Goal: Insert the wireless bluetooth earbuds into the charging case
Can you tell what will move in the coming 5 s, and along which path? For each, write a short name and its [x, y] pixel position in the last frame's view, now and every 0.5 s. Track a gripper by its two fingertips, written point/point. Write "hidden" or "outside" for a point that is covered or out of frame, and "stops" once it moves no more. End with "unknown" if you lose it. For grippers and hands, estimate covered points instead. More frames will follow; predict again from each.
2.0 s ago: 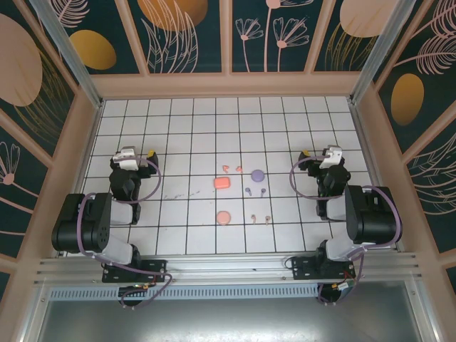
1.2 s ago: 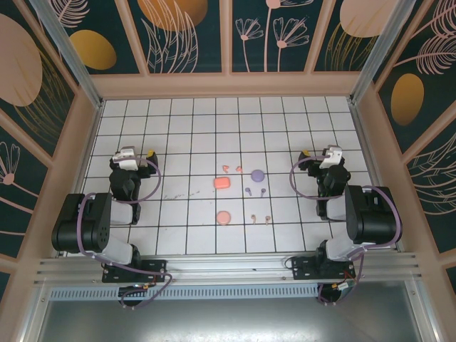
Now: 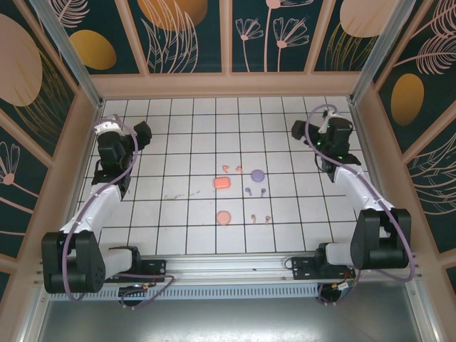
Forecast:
round pink charging case: [224, 218] [224, 218] [224, 218] [224, 218] [224, 218] [224, 218] [224, 215] [223, 179] [222, 143] [218, 136] [213, 137]
robot's left gripper: [119, 133]/[141, 124] [127, 156]/[144, 141] [141, 162]/[157, 148] [142, 162]/[159, 149] [143, 163]/[160, 149] [143, 163]/[160, 149] [143, 161]/[159, 147] [159, 157]/[172, 148] [189, 154]/[198, 154] [203, 143]/[209, 144] [207, 139]/[212, 140]
robot's right gripper: [298, 124]/[319, 132] [235, 179]/[256, 176] [212, 209]/[232, 201] [215, 218]/[232, 210] [215, 221]/[232, 214] [217, 219]/[230, 214] [218, 215]/[228, 212] [226, 148]/[236, 152] [220, 129]/[227, 137] [212, 130]/[218, 139] [210, 132]/[216, 141]

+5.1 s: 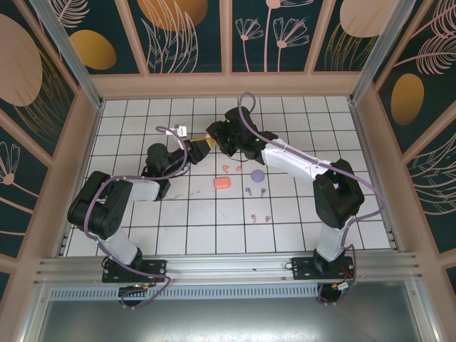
round pink charging case: [212, 138] [211, 137] [211, 136] [211, 135] [213, 135] [219, 140] [223, 145] stops
robot's left gripper: [207, 139]/[212, 140] [209, 141]/[213, 141] [210, 140]/[212, 140] [210, 138]/[212, 139] [213, 140]/[215, 140] [219, 143]/[221, 144] [223, 148]/[224, 149] [222, 148]/[224, 149] [223, 148]/[224, 149] stops
robot's right gripper: [209, 132]/[216, 141] [207, 131]/[213, 140] [208, 131]/[214, 140] [207, 129]/[214, 139] [232, 113]/[245, 128] [239, 143]/[252, 140] [227, 145]/[237, 140] [225, 144]/[234, 140] [237, 147]/[246, 145] [236, 146]/[242, 144] [233, 147]/[237, 145]

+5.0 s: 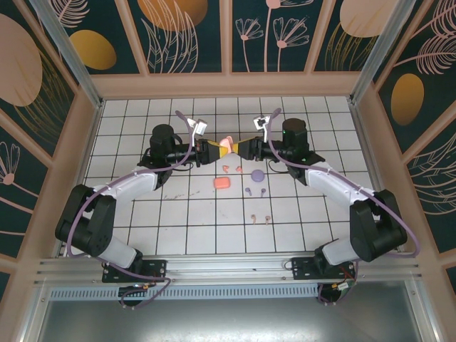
round pink charging case: [227, 145] [227, 145] [226, 144] [227, 142] [232, 140] [233, 145] [231, 146] [230, 145] [224, 143] [212, 136] [204, 136]
robot's left gripper: [226, 149]/[227, 150] [226, 149]/[227, 150] [226, 148]/[227, 149] [224, 146]/[228, 150] [219, 130]/[229, 140] [222, 139]/[229, 146] [226, 147]/[230, 152] [228, 149]/[229, 151] [227, 150]/[228, 152] [212, 136]/[214, 139] [204, 144]/[207, 147]
robot's right gripper: [233, 147]/[238, 145] [231, 149]/[235, 147] [230, 144]/[232, 144] [231, 143]/[231, 143] [238, 140]/[238, 140] [241, 145]/[242, 145] [235, 146]/[235, 146] [234, 145]/[234, 145] [234, 147]/[243, 141] [241, 181]/[254, 178] [249, 193]/[262, 195]

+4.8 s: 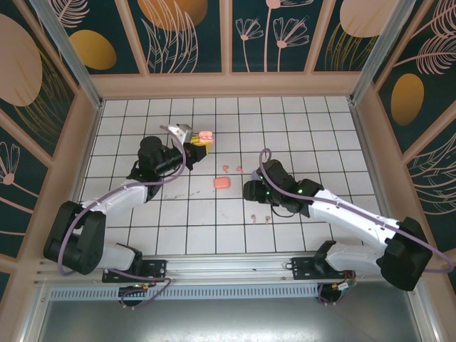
round pink charging case: [206, 138] [200, 133] [199, 131] [198, 131] [199, 132] [199, 132] [199, 133] [200, 132] [201, 132] [202, 132] [210, 129]
robot's left gripper: [206, 141]/[209, 143] [202, 136]/[205, 139] [200, 134]/[203, 136] [200, 134]/[203, 137] [200, 134]/[203, 137] [201, 135]/[204, 138] [201, 135]/[204, 138] [201, 135]/[205, 138] [203, 135]/[206, 138] [203, 135]/[206, 138] [209, 132]/[212, 136]
robot's right gripper: [247, 190]/[261, 192] [246, 203]/[260, 205] [248, 213]/[259, 214] [245, 214]/[254, 214] [247, 215]/[255, 215] [248, 216]/[254, 217] [248, 216]/[252, 216] [248, 216]/[252, 216] [250, 214]/[250, 214] [248, 187]/[249, 187] [246, 133]/[246, 133]

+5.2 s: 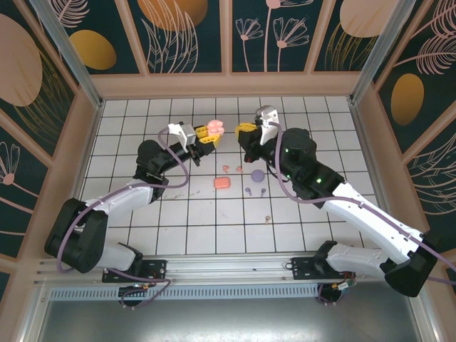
robot's left gripper: [216, 131]/[218, 135] [219, 129]/[222, 133] [217, 126]/[220, 131] [219, 127]/[222, 132] [220, 127]/[223, 132] [220, 125]/[223, 130] [222, 127]/[225, 132] [223, 127]/[226, 132] [223, 128]/[226, 133] [224, 128]/[226, 133] [224, 125]/[227, 129]
robot's right gripper: [239, 128]/[239, 128] [229, 127]/[230, 127] [227, 127]/[227, 127] [223, 124]/[223, 123] [223, 121]/[224, 121] [222, 121]/[223, 120] [224, 119]/[224, 119] [224, 121]/[224, 121] [224, 123]/[224, 123] stops

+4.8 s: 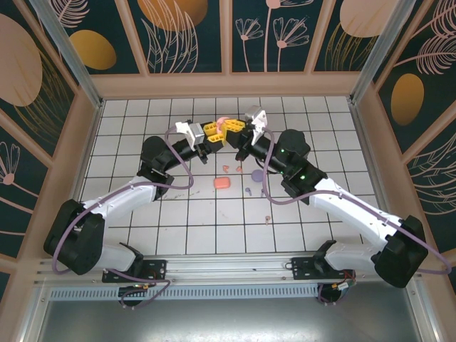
round pink charging case: [223, 125] [223, 121] [223, 119] [223, 118] [222, 115] [221, 114] [220, 118] [222, 122] stops
robot's left gripper: [224, 127]/[227, 132] [224, 124]/[227, 128] [224, 122]/[227, 126] [224, 121]/[226, 125] [225, 120]/[227, 125] [222, 115]/[225, 120] [221, 121]/[224, 125] [222, 125]/[225, 130] stops
robot's right gripper: [224, 125]/[224, 125] [222, 123]/[223, 123] [222, 125]/[226, 122] [220, 127]/[231, 118] [216, 138]/[232, 123] [221, 155]/[236, 142] [240, 128]/[240, 128] [236, 119]/[237, 119] [234, 123]/[235, 123] [229, 127]/[230, 127] [225, 127]/[225, 127]

